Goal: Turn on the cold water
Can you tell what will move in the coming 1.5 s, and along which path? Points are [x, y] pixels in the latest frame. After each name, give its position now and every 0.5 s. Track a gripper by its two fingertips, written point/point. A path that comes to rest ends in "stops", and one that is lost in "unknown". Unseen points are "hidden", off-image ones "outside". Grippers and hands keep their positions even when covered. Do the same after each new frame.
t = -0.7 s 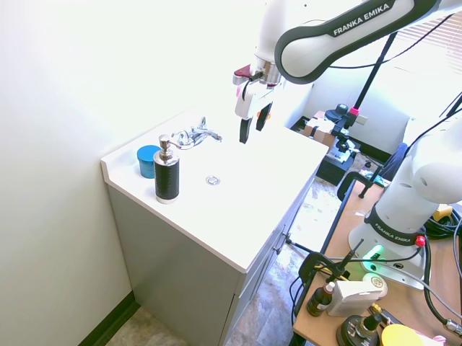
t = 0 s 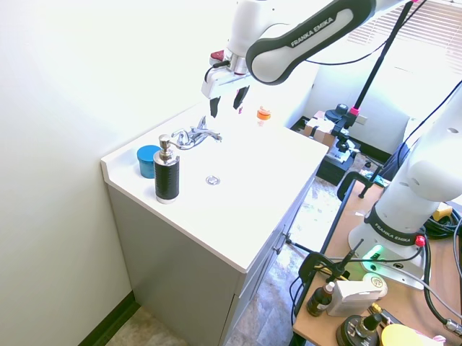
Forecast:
robot gripper: [214, 118]/[235, 109] [205, 109]/[227, 101] [204, 111]/[225, 103] [207, 114]/[227, 106]

